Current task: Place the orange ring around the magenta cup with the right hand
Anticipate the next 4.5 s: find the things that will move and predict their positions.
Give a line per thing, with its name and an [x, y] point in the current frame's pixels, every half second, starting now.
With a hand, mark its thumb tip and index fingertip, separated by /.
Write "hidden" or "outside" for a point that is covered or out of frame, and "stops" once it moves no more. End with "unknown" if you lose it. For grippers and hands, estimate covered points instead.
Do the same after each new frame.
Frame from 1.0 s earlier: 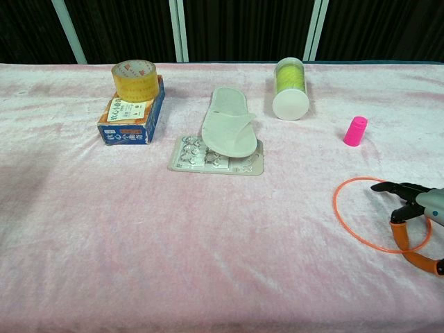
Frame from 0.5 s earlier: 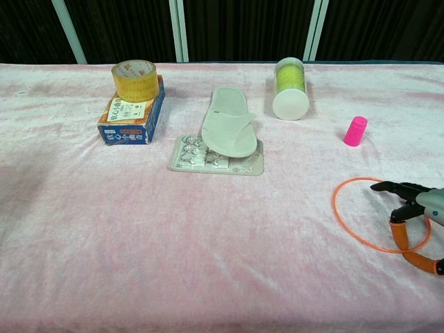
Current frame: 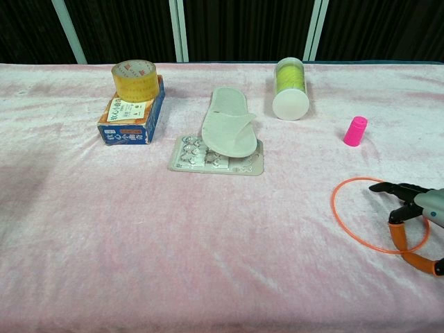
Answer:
orange ring: [379, 215] [377, 214] [380, 204] [402, 161] [418, 108] [387, 113] [368, 132] [359, 144] stops
five-fingered robot hand: [403, 255]/[402, 249] [402, 253]/[400, 248] [407, 239]/[406, 233] [431, 195]/[429, 189] [442, 136]/[441, 130] [404, 134]/[403, 129] [387, 151]/[380, 141] [385, 163]/[366, 138] [442, 159]/[413, 108] outside

